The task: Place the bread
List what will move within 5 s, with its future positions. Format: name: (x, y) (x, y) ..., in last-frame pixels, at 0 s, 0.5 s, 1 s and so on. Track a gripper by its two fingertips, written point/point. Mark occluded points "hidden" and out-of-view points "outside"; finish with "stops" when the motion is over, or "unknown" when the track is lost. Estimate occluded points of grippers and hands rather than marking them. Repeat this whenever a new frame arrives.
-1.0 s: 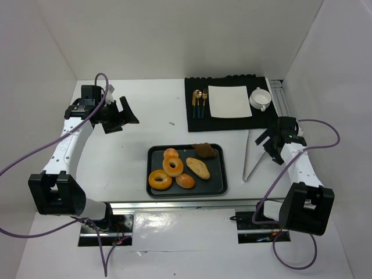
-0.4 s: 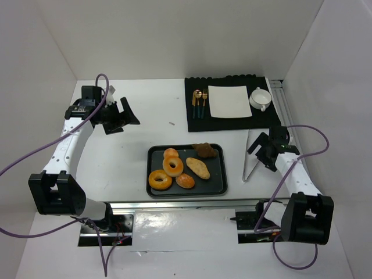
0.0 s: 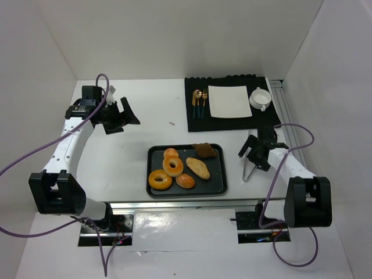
metal tongs: (255, 155) (253, 155) (245, 146) (206, 157) (200, 162) (197, 164) (201, 153) (228, 112) (238, 101) (231, 105) (179, 165)
light golden bagel: (173, 166) (173, 166) (173, 166) (173, 166) (173, 166) (173, 166) (175, 153) (217, 105) (232, 95) stops
robot's right gripper: (241, 156)/(257, 167) (245, 153)/(259, 161) (246, 142)/(249, 143) (197, 158)/(202, 157) (195, 167)/(206, 163) (193, 168)/(203, 165) (199, 153)/(203, 152) (230, 106)/(235, 106) (235, 105)/(242, 107) (229, 98)/(239, 100) (177, 172)/(184, 166)

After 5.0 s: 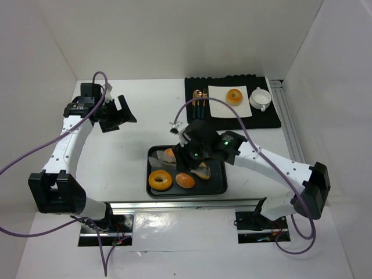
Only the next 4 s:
metal tongs: (179, 164) (182, 174) (185, 172) (201, 142) (229, 103) (228, 103) (234, 104) (248, 139) (253, 156)
glossy orange bagel: (160, 180) (160, 179) (162, 175) (179, 139) (220, 97) stops
robot's right gripper: (177, 169)/(184, 163) (179, 180)/(187, 173) (182, 179)/(188, 173) (203, 138)/(209, 135) (228, 107)/(234, 108) (223, 104)/(235, 107) (227, 100)/(240, 102) (244, 143)/(258, 148) (252, 128)/(269, 138)

